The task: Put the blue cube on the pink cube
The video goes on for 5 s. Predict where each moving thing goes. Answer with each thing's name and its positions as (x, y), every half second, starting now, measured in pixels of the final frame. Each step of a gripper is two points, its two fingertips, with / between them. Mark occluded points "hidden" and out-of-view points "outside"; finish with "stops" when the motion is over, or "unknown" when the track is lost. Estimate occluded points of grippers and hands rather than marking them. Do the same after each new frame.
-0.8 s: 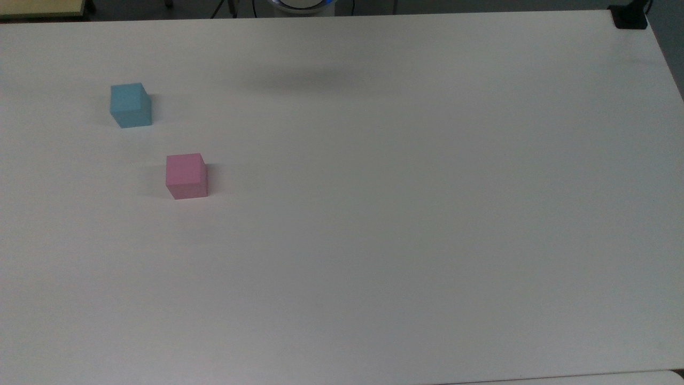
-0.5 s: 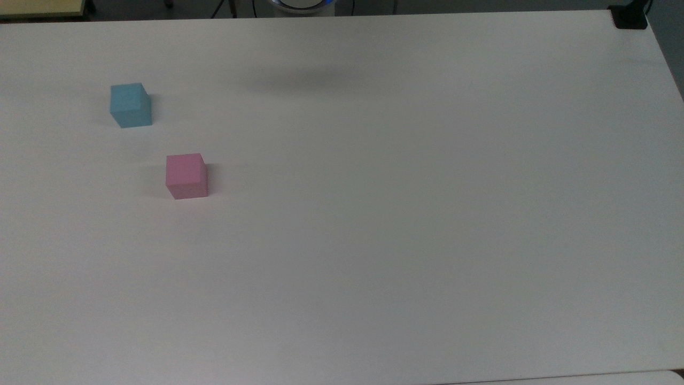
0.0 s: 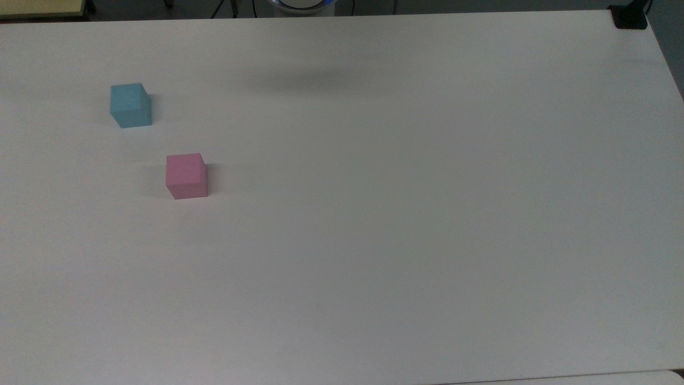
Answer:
blue cube: (130, 105) (130, 105) (130, 105) (130, 105) (130, 105) (130, 105) (126, 88) (131, 82) (158, 122) (167, 150) (169, 159)
gripper: (165, 5)/(219, 14) (163, 5)/(217, 14) (111, 2)/outside (83, 34)/(133, 28) (93, 92)/(137, 87) (103, 102)/(146, 96) (117, 96)/(142, 92) (107, 73)/(134, 68) (138, 114)/(166, 111) (145, 141)/(173, 139) (141, 148)/(178, 147)

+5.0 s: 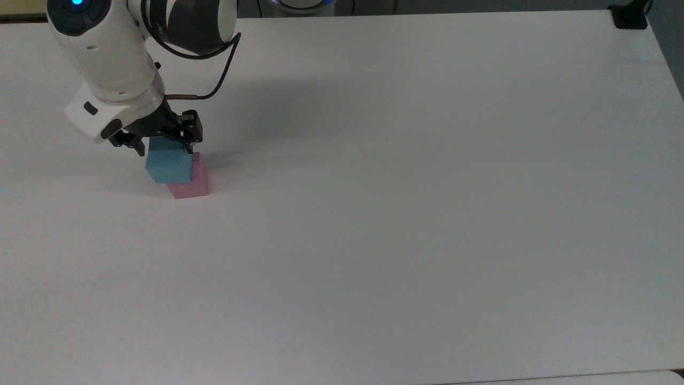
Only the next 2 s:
gripper: (140, 148)/(178, 146) (113, 133)/(164, 137) (102, 25)/(153, 40) outside outside/(182, 6)

